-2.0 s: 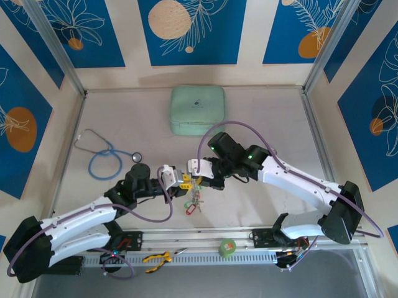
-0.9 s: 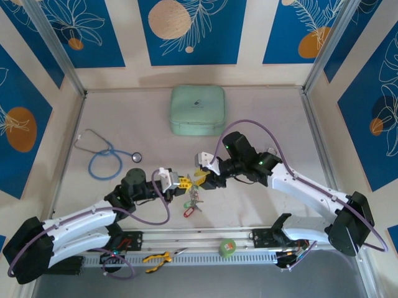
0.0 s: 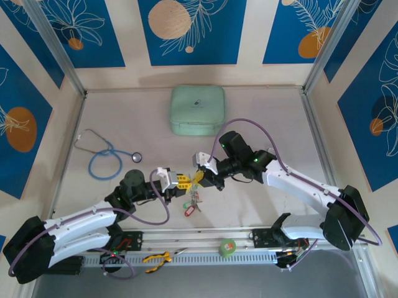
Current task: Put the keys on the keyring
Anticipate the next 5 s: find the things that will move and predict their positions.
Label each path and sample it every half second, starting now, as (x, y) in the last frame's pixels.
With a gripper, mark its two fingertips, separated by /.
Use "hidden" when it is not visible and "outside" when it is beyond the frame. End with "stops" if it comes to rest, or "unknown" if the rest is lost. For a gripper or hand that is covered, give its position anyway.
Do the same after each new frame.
key with green tag: (194, 186) (195, 186) (193, 185) (194, 188) (194, 187) (194, 187) (195, 185) (196, 186) (197, 193) (199, 199) (201, 199)
robot's right gripper: (195, 181)/(195, 181) (196, 182)/(196, 182) (196, 184)/(195, 179) (204, 189)/(204, 178) (199, 188)/(199, 180) (197, 185)/(197, 185) (197, 182)/(197, 182) (199, 185)/(200, 180) (200, 189)/(200, 179) (202, 183)/(203, 172) (199, 193)/(199, 182)

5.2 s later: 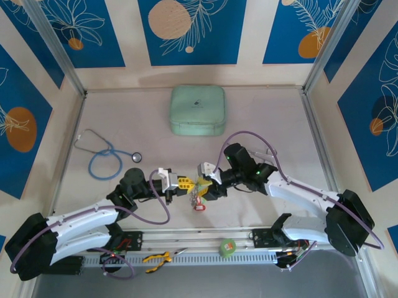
metal keyring plate with tagged keys: (195, 193) (196, 193) (195, 191) (201, 191) (171, 183) (168, 182) (190, 184) (197, 184) stops
key with green tag: (201, 199) (202, 201) (200, 198) (206, 197) (177, 190) hidden hidden (225, 183) stops
robot's left gripper: (194, 184)/(194, 184) (194, 184)/(194, 184) (193, 182)/(194, 182) (171, 162)/(184, 184) (115, 156)/(141, 157) (108, 157)/(134, 155) (118, 155)/(144, 155) (118, 153)/(143, 153) (112, 147)/(136, 147) (116, 149)/(138, 150) (115, 142)/(137, 142)
robot's right gripper: (198, 194)/(197, 185) (199, 187)/(199, 187) (201, 181)/(201, 181) (204, 177)/(204, 177) (169, 167)/(169, 166) (194, 176)/(194, 176) (220, 180)/(220, 180) (232, 163)/(238, 155) (254, 149)/(264, 147) (253, 141)/(262, 140) (254, 139)/(263, 138)

